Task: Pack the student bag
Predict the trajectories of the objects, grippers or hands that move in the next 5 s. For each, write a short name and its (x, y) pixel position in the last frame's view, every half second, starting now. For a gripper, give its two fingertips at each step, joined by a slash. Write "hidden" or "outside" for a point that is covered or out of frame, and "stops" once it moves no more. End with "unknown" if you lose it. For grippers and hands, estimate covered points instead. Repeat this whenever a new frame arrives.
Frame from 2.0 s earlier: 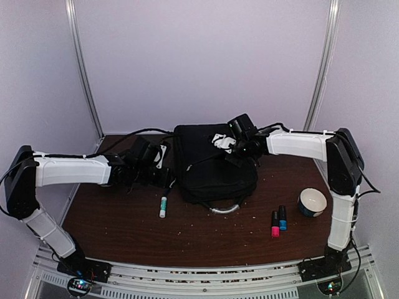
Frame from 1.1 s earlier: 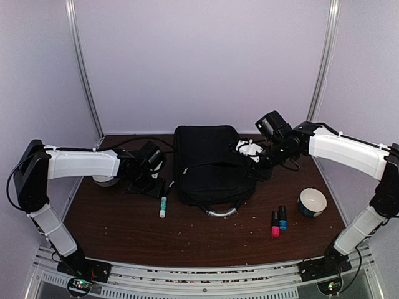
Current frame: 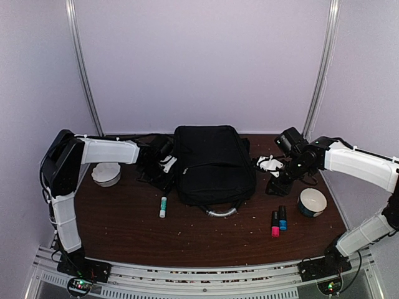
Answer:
white pen with blue cap: (170, 187) (170, 187) (168, 186) (155, 192) (147, 207) (165, 196) (185, 184) (197, 179) (199, 179) (201, 182) (205, 185)
left gripper: (163, 189)/(173, 189) (166, 192)/(170, 192) (161, 196)/(164, 195) (145, 207)/(149, 207) (137, 221)/(141, 219) (153, 209)/(155, 206) (170, 195)/(170, 192) (181, 189)/(181, 185) (183, 188)/(182, 184) (183, 190)/(183, 185) (182, 195)/(185, 187)
right gripper: (266, 193)/(277, 196) (266, 193)/(276, 195) (264, 192)/(274, 194) (261, 189)/(271, 191) (259, 189)/(270, 191) (246, 183)/(251, 182) (233, 177)/(231, 172) (222, 179)/(217, 173) (219, 180)/(215, 174) (219, 180)/(216, 174) (221, 182)/(220, 178)

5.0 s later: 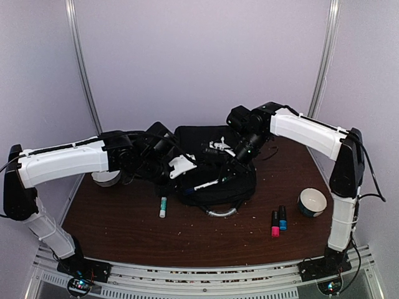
white pen with blue cap: (203, 186) (228, 172) (238, 168) (234, 174) (228, 168) (223, 162) (222, 161) (222, 161) (221, 161) stops
left gripper: (182, 195)/(185, 187) (174, 192)/(181, 182) (168, 191)/(177, 180) (164, 191)/(175, 180) (161, 192)/(172, 181) stops
right gripper: (220, 183)/(219, 179) (243, 175)/(242, 170) (250, 174)/(251, 170) (245, 182)/(246, 179) (234, 178)/(237, 175) (224, 171)/(229, 168) (231, 171)/(235, 167) (238, 172)/(241, 168) (232, 172)/(235, 169) (225, 171)/(228, 169) (222, 170)/(226, 169)

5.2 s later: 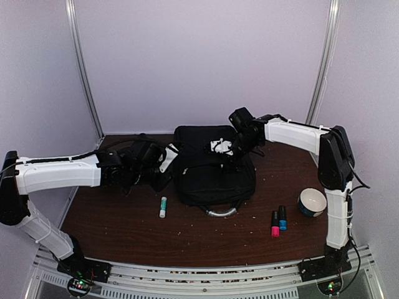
white and green glue stick: (163, 207) (163, 207) (163, 207) (163, 207) (163, 207) (163, 207) (163, 207) (162, 207) (162, 188) (174, 154) (196, 127)
left gripper: (160, 192)/(171, 181) (160, 192)/(171, 181) (160, 192)/(171, 181) (159, 192)/(171, 181) (161, 198)/(171, 187) (161, 203)/(171, 196) (158, 204)/(169, 202) (158, 204)/(167, 204) (162, 185)/(166, 183) (175, 152)/(177, 147) (197, 125)/(198, 121)
right gripper: (221, 170)/(224, 168) (220, 169)/(222, 167) (217, 163)/(219, 160) (217, 156)/(219, 153) (223, 158)/(225, 155) (228, 165)/(230, 161) (230, 172)/(231, 168) (231, 175)/(232, 172) (233, 164)/(231, 160) (225, 148)/(221, 143) (203, 141)/(202, 137)

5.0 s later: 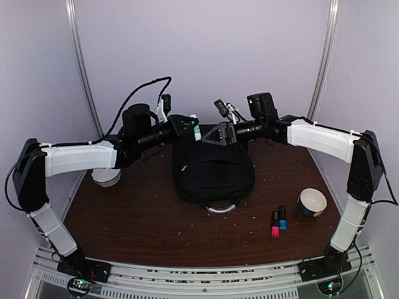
white and green glue stick: (196, 127) (199, 127) (207, 133) (224, 170) (225, 176) (222, 170) (221, 165) (220, 162) stops
left gripper: (197, 125)/(198, 121) (200, 124)/(202, 119) (198, 131)/(201, 121) (188, 145)/(190, 136) (184, 153)/(185, 145) (183, 156)/(184, 148) (183, 156)/(183, 148) (183, 155)/(183, 147) (183, 157)/(183, 149) stops
right gripper: (203, 141)/(202, 137) (201, 139)/(201, 134) (207, 144)/(208, 139) (225, 179)/(228, 174) (225, 184)/(230, 179) (222, 177)/(227, 173) (219, 171)/(225, 167) (222, 167)/(228, 163) (235, 164)/(238, 158) (231, 166)/(234, 163) (227, 169)/(231, 167)

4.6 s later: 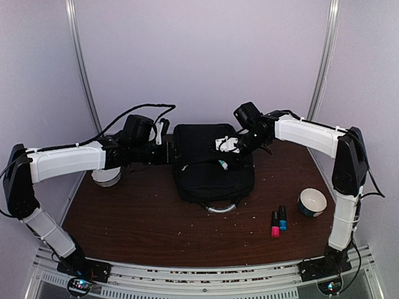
black backpack: (213, 164) (213, 164) (212, 162) (211, 158) (211, 158) (211, 158) (210, 160) (207, 166) (203, 172) stops
left gripper: (181, 158)/(182, 149) (181, 159)/(182, 151) (181, 159)/(182, 151) (181, 159)/(182, 151) (181, 160)/(181, 152) (178, 163)/(180, 154) (177, 164)/(178, 155) (176, 165)/(177, 157) stops
right gripper: (229, 168)/(232, 165) (227, 170)/(230, 168) (220, 161)/(223, 158) (217, 152)/(219, 149) (222, 152)/(224, 149) (222, 155)/(225, 152) (219, 157)/(221, 154) (217, 162)/(220, 159) (215, 168)/(218, 165) (250, 195)/(259, 194) (270, 219)/(282, 220)

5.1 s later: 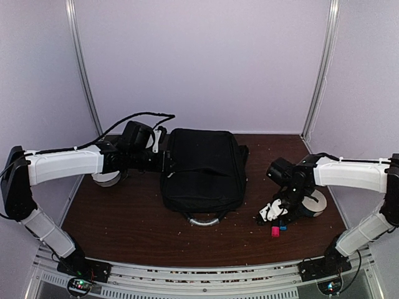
black highlighter with pink cap: (275, 224) (275, 224) (262, 216) (253, 216) (245, 217) (246, 217) (236, 206) (216, 187) (217, 179) (216, 178) (214, 179)
right gripper: (271, 223)/(282, 224) (271, 224)/(280, 225) (260, 214)/(267, 218) (253, 214)/(258, 219) (247, 214)/(248, 220) (248, 214)/(249, 221) (240, 203)/(239, 210) (221, 185)/(218, 191) (222, 178)/(217, 184) (219, 176)/(213, 181) (218, 177)/(210, 180)

